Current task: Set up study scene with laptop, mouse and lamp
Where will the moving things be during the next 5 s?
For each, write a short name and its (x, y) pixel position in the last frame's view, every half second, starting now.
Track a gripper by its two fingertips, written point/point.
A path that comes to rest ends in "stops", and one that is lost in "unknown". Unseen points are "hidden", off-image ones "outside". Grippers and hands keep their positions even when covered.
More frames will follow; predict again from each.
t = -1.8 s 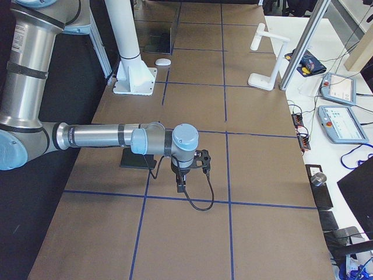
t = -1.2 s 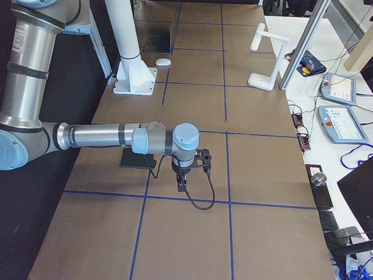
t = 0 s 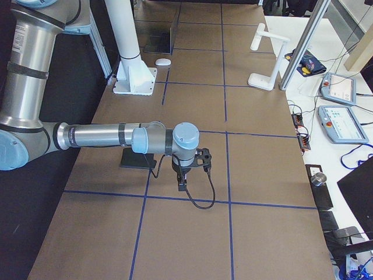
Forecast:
grey open laptop: (164, 37) (164, 37) (164, 37) (164, 37) (164, 37) (164, 37) (168, 37) (175, 38) (182, 39) (194, 46) (209, 54)
robot's left gripper: outside (211, 4)/(203, 8) (199, 11)/(189, 12) (187, 16)/(176, 14) (178, 21)/(166, 18) (177, 22)/(166, 20) (175, 22)/(169, 21) (179, 17)/(178, 17) (189, 14)/(188, 14) (207, 20)/(206, 20) (229, 30)/(229, 30)

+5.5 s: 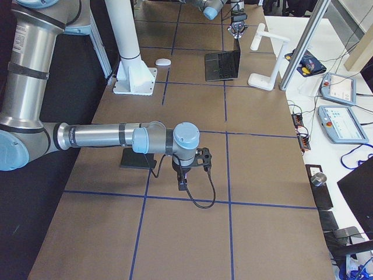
robot's left gripper: (236, 42)/(236, 42) (238, 44)/(233, 45) (243, 30)/(231, 33) (232, 20)/(220, 23) (221, 11)/(213, 14) outside/(206, 1) outside/(202, 1) stops
robot's right gripper: (179, 168)/(181, 187) (179, 168)/(181, 187) (179, 167)/(181, 187) (180, 167)/(181, 186) (184, 161)/(187, 180) (188, 154)/(192, 171) (189, 139)/(189, 156) (182, 133)/(180, 149) (165, 135)/(161, 151) (154, 147)/(153, 162) (150, 157)/(149, 173)

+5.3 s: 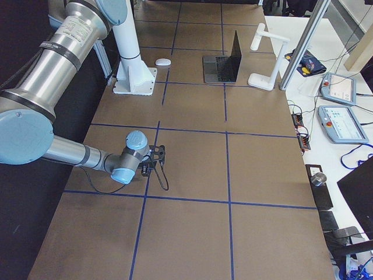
black mouse pad: (138, 157) (139, 155) (139, 153) (140, 150) (160, 133) (182, 114) (200, 99) (210, 94) (221, 88) (221, 92) (221, 94)
robot's right gripper: (149, 159)/(148, 173) (149, 163)/(148, 170) (150, 163)/(150, 163) (156, 150)/(156, 150) (175, 132)/(175, 132) (196, 111)/(196, 112) (212, 100)/(212, 100) (224, 95)/(224, 95) (230, 90)/(230, 90) (231, 86)/(229, 92) (230, 90)/(230, 100)

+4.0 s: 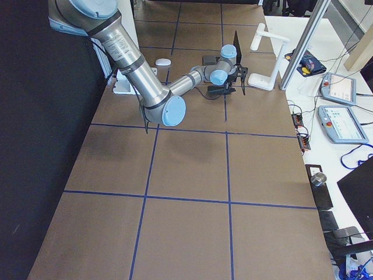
robot's left gripper: outside outside outside (199, 1)/(196, 5) (191, 11)/(189, 16) (181, 27)/(180, 33) (168, 43)/(168, 50) (166, 55)/(166, 62) (165, 55)/(165, 63) (161, 57)/(160, 64) (160, 57)/(159, 64)
robot's right gripper: (230, 90)/(230, 90) (231, 86)/(229, 92) (230, 90)/(230, 100) (227, 110)/(232, 122) (213, 141)/(220, 156) (184, 161)/(189, 179) (180, 164)/(184, 183) stops

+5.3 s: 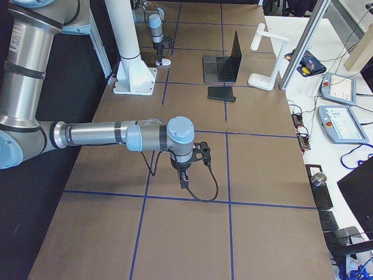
white computer mouse: (163, 62) (165, 61) (168, 59) (175, 62) (192, 72) (209, 81) (223, 90) (223, 92) stops
robot's left gripper: (160, 57)/(159, 65) (159, 59)/(159, 64) (161, 57)/(160, 62) (171, 55)/(170, 60) (189, 63)/(189, 68) (207, 77)/(207, 82) (220, 88)/(220, 93) (220, 86)/(221, 94) (217, 81)/(218, 88) (204, 60)/(204, 67) (202, 31)/(199, 37)
robot's right gripper: (180, 166)/(184, 185) (180, 166)/(184, 185) (180, 166)/(184, 185) (180, 166)/(184, 185) (180, 167)/(183, 186) (179, 168)/(183, 187) (179, 169)/(182, 188) (179, 169)/(182, 188) (180, 168)/(183, 188) (180, 170)/(183, 189) (180, 176)/(184, 196)

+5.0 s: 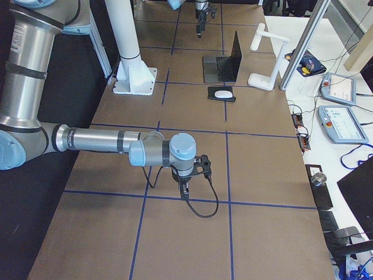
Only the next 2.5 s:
robot's left gripper: (202, 31)/(199, 37) (205, 4)/(201, 10) outside outside stops

